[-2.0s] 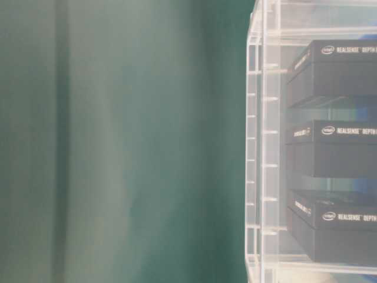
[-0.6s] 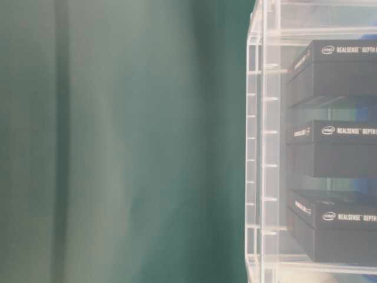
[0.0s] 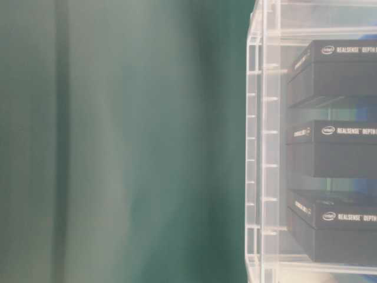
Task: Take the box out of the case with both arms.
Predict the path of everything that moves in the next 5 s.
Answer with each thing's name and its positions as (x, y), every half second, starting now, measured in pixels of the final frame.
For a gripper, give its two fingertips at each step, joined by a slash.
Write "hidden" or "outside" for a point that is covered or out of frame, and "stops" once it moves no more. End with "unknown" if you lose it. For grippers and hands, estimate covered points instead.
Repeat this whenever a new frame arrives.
left gripper: outside outside outside (174, 212)/(178, 263) (178, 204)/(182, 256) (182, 196)/(187, 248) (185, 192)/(189, 243) (185, 191)/(189, 243) (186, 190)/(190, 242) (202, 192)/(206, 243) (230, 195)/(233, 246)
right gripper: outside outside outside (189, 92)/(197, 41) (189, 99)/(198, 48) (189, 106)/(198, 55) (189, 110)/(199, 60) (189, 110)/(199, 60) (189, 110)/(199, 60) (203, 110)/(211, 58) (226, 109)/(232, 57)

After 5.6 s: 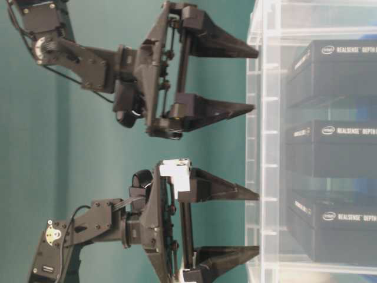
black RealSense camera box: (340, 73) (340, 78) (340, 83) (341, 77) (341, 75) (329, 77) (272, 79) (205, 81) (159, 77) (138, 74) (135, 73)
black RealSense camera box: (340, 225) (340, 224) (340, 223) (341, 225) (342, 227) (330, 229) (278, 227) (205, 226) (159, 226) (144, 227) (142, 227)
left gripper: (265, 198)/(266, 249) (288, 195)/(289, 248) (309, 192)/(309, 246) (310, 196)/(310, 248) (310, 198)/(310, 249) (289, 198)/(288, 250) (238, 197)/(239, 249) (172, 199)/(173, 251) (128, 199)/(130, 252) (114, 199)/(116, 252) (113, 199)/(115, 252)
right gripper: (254, 107)/(259, 54) (283, 110)/(288, 58) (308, 114)/(312, 61) (310, 106)/(314, 54) (311, 104)/(314, 52) (289, 109)/(294, 56) (238, 110)/(243, 59) (181, 109)/(186, 59) (135, 105)/(143, 54) (115, 101)/(122, 51) (112, 101)/(119, 50)

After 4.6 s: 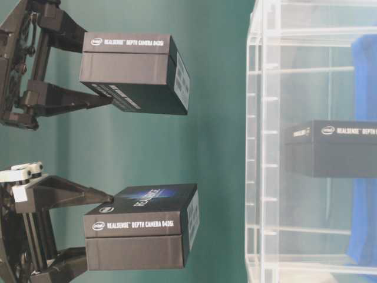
black RealSense camera box: (135, 73) (135, 73) (135, 73) (135, 73) (136, 73) (136, 71) (126, 58) (94, 18) (79, 0) (76, 0) (76, 0)
black RealSense camera box: (142, 227) (142, 227) (142, 227) (142, 227) (142, 227) (142, 227) (133, 232) (103, 268) (91, 282) stops
left gripper: (113, 199)/(115, 252) (113, 199)/(115, 252) (113, 199)/(115, 252) (113, 199)/(115, 252) (113, 199)/(115, 252) (113, 199)/(115, 252) (101, 198)/(103, 259) (59, 220)/(62, 282) (24, 266)/(26, 282) (21, 271)/(24, 282) (20, 272)/(23, 282)
right gripper: (112, 101)/(119, 50) (112, 101)/(119, 50) (112, 100)/(119, 50) (112, 100)/(119, 50) (112, 100)/(119, 50) (112, 98)/(119, 48) (101, 91)/(108, 32) (57, 57)/(64, 0) (16, 27)/(25, 0) (13, 22)/(22, 0) (14, 20)/(23, 0)

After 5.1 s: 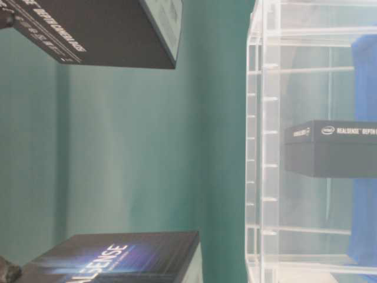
black RealSense camera box: (76, 0) (76, 0) (124, 0) (220, 0) (374, 0) (376, 0) (376, 0) hidden hidden hidden hidden
black RealSense camera box: (88, 282) (88, 282) (153, 282) (246, 282) (375, 282) (376, 282) hidden hidden hidden hidden hidden
left gripper: (21, 272)/(24, 282) (21, 272)/(24, 282) (89, 264)/(92, 282) (199, 266)/(199, 282) (358, 279)/(355, 282) (376, 260)/(376, 282) (376, 257)/(376, 282) (375, 243)/(375, 282) (333, 243)/(335, 282) (204, 253)/(208, 282) (119, 258)/(123, 282)
right gripper: (14, 19)/(23, 0) (14, 19)/(23, 0) (66, 27)/(73, 0) (176, 31)/(181, 0) (359, 28)/(362, 0) (376, 32)/(376, 0) (376, 35)/(376, 0) (375, 42)/(375, 0) (332, 42)/(336, 0) (225, 40)/(231, 0) (151, 37)/(158, 0)

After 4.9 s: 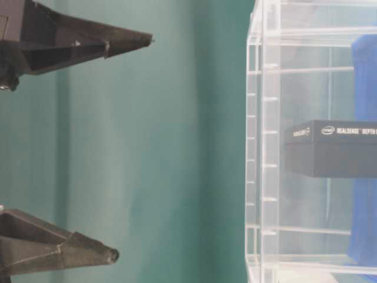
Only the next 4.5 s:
left gripper: (118, 255)/(123, 282) (120, 268)/(124, 282) outside outside outside outside outside outside outside outside
right gripper: (153, 39)/(159, 0) (147, 32)/(153, 0) outside outside outside outside outside outside outside outside

